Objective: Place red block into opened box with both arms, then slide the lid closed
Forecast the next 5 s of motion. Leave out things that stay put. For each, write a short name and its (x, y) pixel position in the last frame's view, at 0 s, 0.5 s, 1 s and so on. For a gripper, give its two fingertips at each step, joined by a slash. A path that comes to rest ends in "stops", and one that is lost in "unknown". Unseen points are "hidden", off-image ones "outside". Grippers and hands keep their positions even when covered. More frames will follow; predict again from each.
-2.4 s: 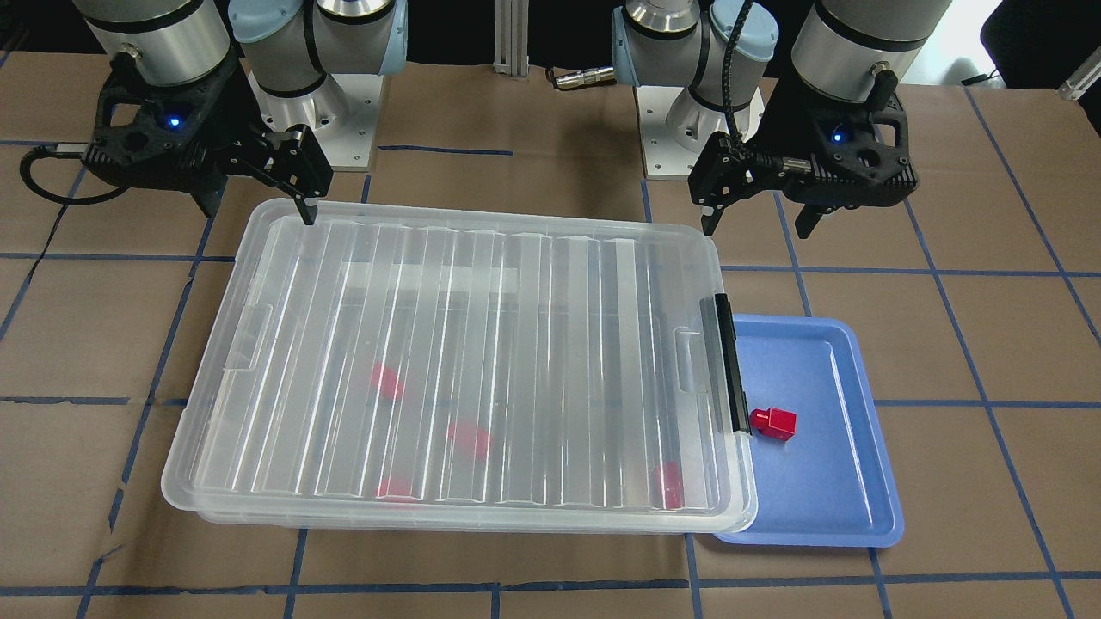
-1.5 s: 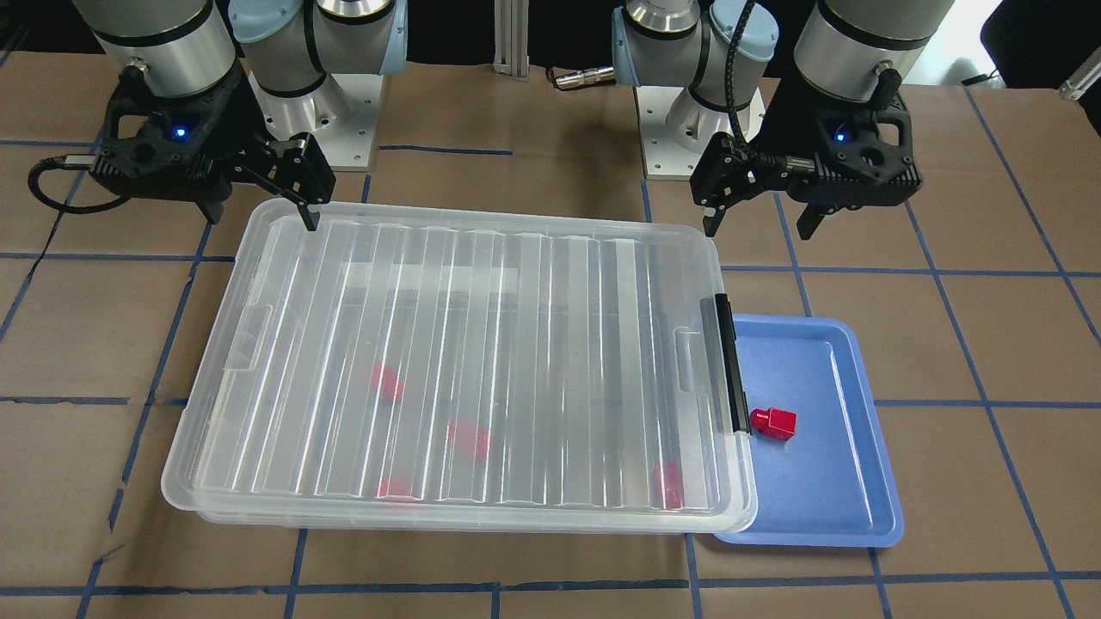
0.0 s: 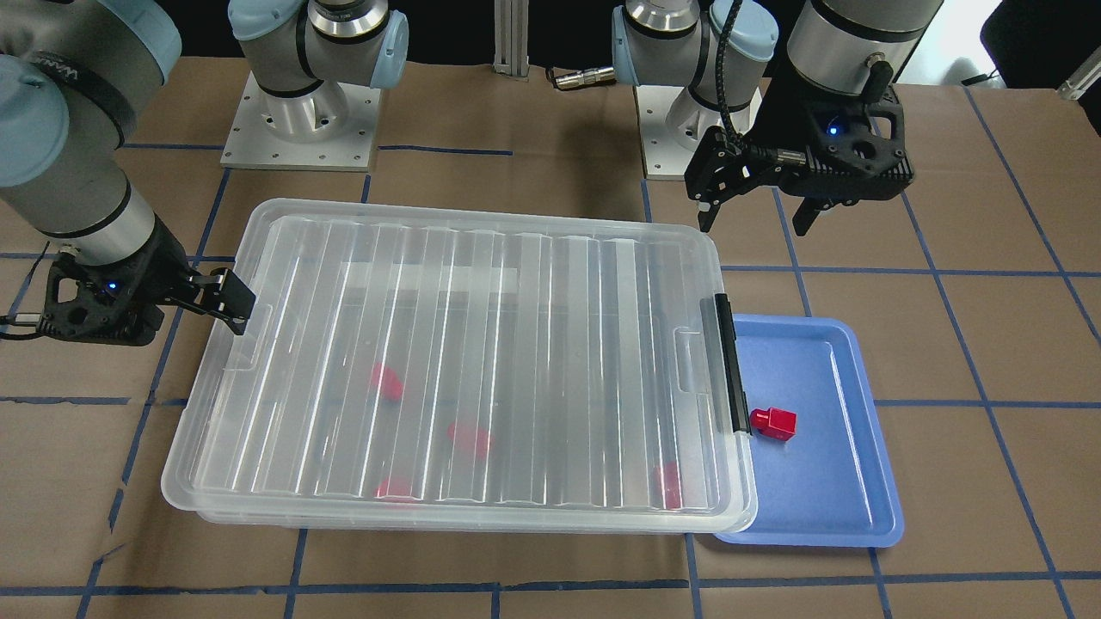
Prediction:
clear plastic lid: (470, 359) (466, 359) (463, 358) (420, 357) (375, 355) (330, 353) (296, 350) (270, 347) stops
robot's left gripper: (792, 232)/(705, 228) (793, 238)/(707, 233) (798, 245)/(711, 227) (798, 256)/(718, 215) (791, 273)/(738, 209) (783, 292)/(761, 224) (840, 331)/(823, 265) (840, 372)/(826, 306) (812, 420)/(803, 355) (790, 446)/(786, 385) (776, 451)/(775, 400)
robot's right gripper: (239, 326)/(162, 321) (243, 323)/(168, 318) (230, 319)/(153, 316) (192, 318)/(113, 319) (143, 316)/(64, 316) (98, 310)/(18, 307) (48, 303)/outside (27, 296)/outside outside (74, 253)/outside (237, 226)/(139, 223)

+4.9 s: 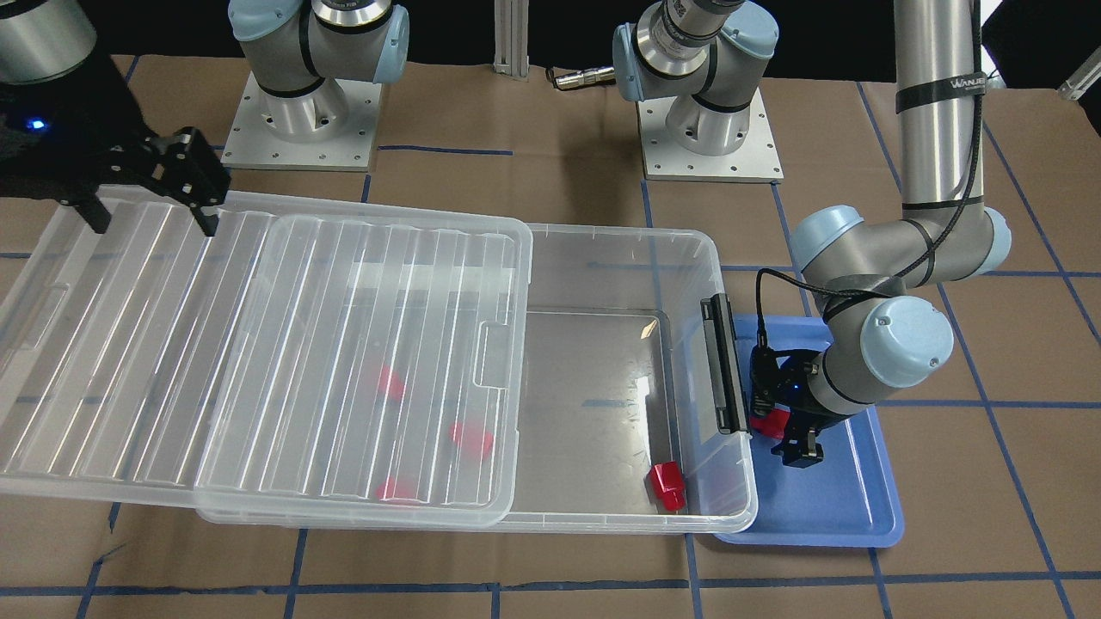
red block: (774, 423) (781, 405) (788, 386) (779, 366) (728, 343) (678, 320) (637, 334) (619, 373) (611, 394) stops
robot's left gripper: (777, 452)/(776, 398) (771, 443)/(772, 413) (784, 430)/(783, 407) (799, 375)/(795, 351) (758, 348)/(755, 323) (685, 335)/(683, 309) (639, 352)/(637, 328) (618, 391)/(617, 368) (611, 411)/(611, 389) (614, 425)/(612, 376) (625, 400)/(623, 340)
robot's right gripper: (208, 231)/(109, 227) (309, 219)/(214, 219) (313, 222)/(221, 222) (302, 225)/(210, 226) (301, 224)/(209, 225) (302, 224)/(210, 225) (300, 224)/(208, 225) (299, 224)/(208, 224) (299, 224)/(207, 224) (299, 224)/(207, 224) (258, 233)/(164, 232)

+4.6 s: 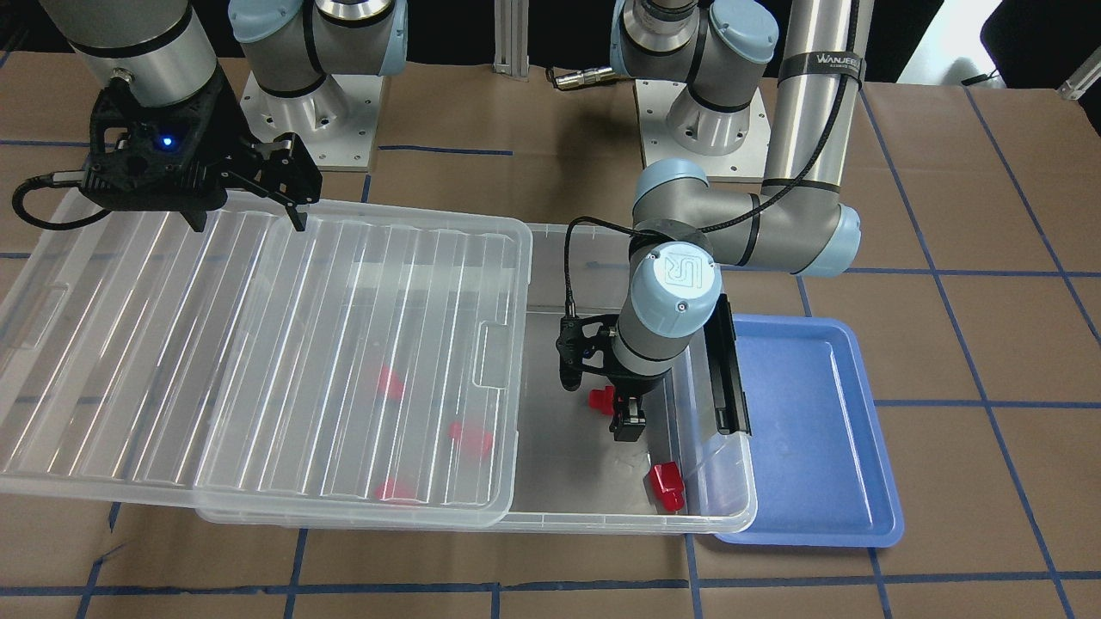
clear plastic lid: (270, 347) (270, 347) (270, 347) (270, 347) (270, 347) (271, 347) (276, 347) (282, 347) (296, 348) (317, 350) (339, 352)
robot's left gripper: (615, 425)/(613, 373) (628, 391)/(626, 330) (652, 319)/(643, 251) (686, 266)/(647, 202) (738, 246)/(658, 209) (749, 235)/(660, 228) (756, 230)/(667, 228) (772, 231)/(682, 228) stops
robot's right gripper: (298, 225)/(206, 224) (238, 236)/(144, 236) (91, 243)/outside outside outside outside outside (20, 291)/outside (36, 294)/outside (61, 296)/outside (86, 294)/(11, 294)

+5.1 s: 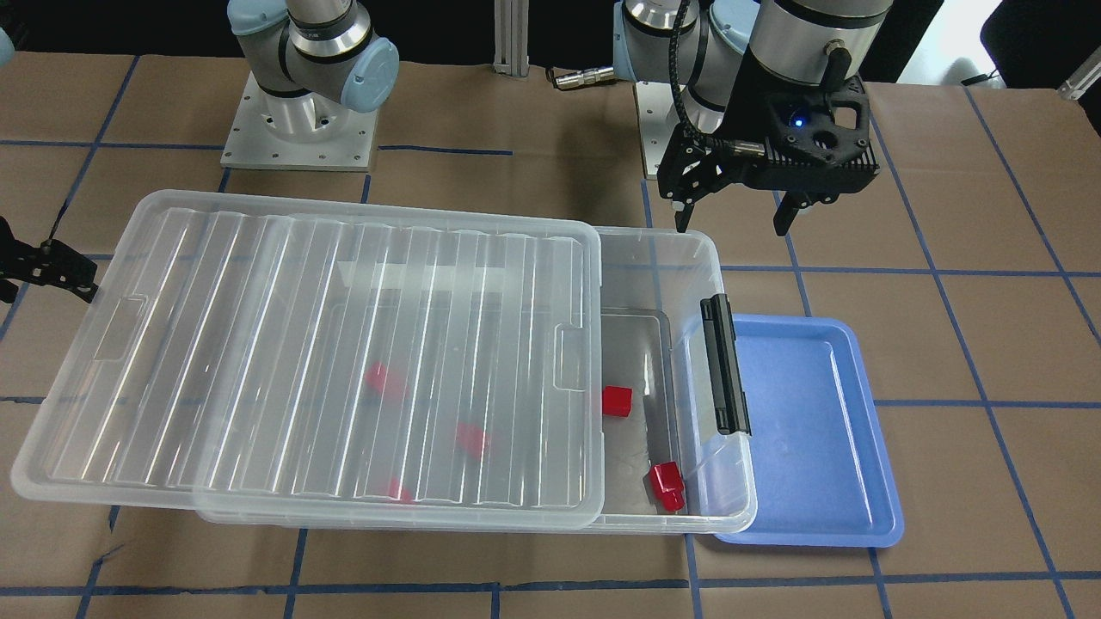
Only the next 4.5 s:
clear plastic lid: (342, 352) (368, 355) (393, 356) (419, 357) (444, 358) (454, 358) (464, 359) stops
robot's right gripper: (90, 295)/(14, 294) (114, 299)/(39, 298) (140, 302)/(68, 302) (173, 305)/(103, 306) (197, 308)/(127, 310) (214, 309)/(145, 314) (195, 295)/(119, 299) (216, 244)/(130, 246) (288, 195)/(199, 191) (301, 181)/(212, 176)

